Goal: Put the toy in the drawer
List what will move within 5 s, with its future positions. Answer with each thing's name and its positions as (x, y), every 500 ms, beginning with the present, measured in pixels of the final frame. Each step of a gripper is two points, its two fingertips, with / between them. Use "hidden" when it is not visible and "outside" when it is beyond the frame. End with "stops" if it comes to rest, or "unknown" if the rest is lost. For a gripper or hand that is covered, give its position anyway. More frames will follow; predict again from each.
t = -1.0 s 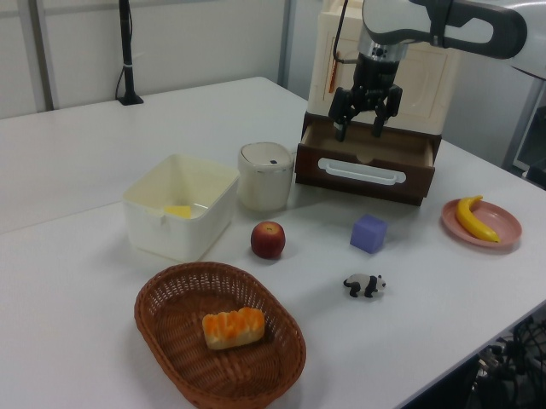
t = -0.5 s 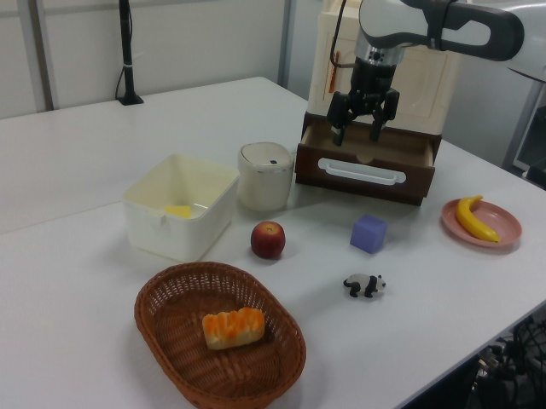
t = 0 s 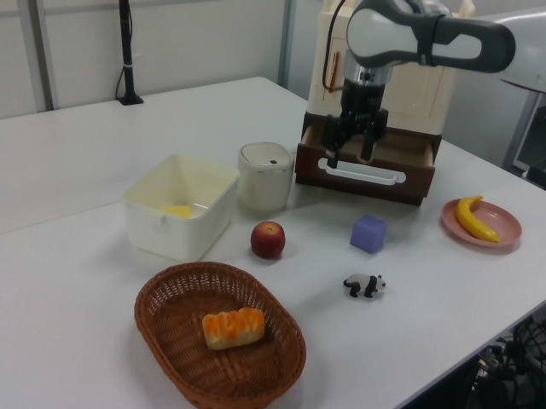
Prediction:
black and white toy panda: (364, 285) (364, 285) (364, 285) (364, 285) (364, 285) (364, 285) (364, 285) (363, 285) (353, 269) (325, 208) (341, 158)
gripper: (364, 160)/(333, 167) (374, 199)/(349, 216) (368, 231)/(352, 252) (368, 248)/(354, 269) (370, 257)/(357, 280) (374, 257)/(361, 279) (373, 270)/(361, 294) (368, 281)/(362, 292) (360, 268)/(354, 278) (331, 205)/(322, 214) (340, 145)/(328, 150)

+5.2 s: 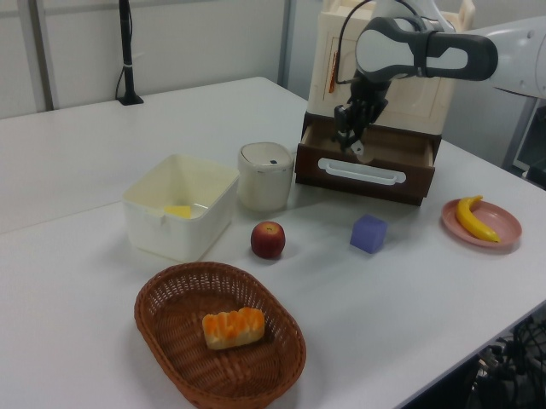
black and white toy panda: (349, 142) (366, 144) (371, 151) (368, 160) stops
gripper: (354, 139)/(342, 143) (374, 140)/(362, 143) (378, 147)/(366, 150) (376, 161)/(364, 164) (385, 155)/(357, 162) (371, 117)/(341, 121) (365, 126)/(332, 129) (382, 123)/(347, 124) (376, 123)/(341, 125) (370, 125)/(335, 127) (373, 127)/(338, 130)

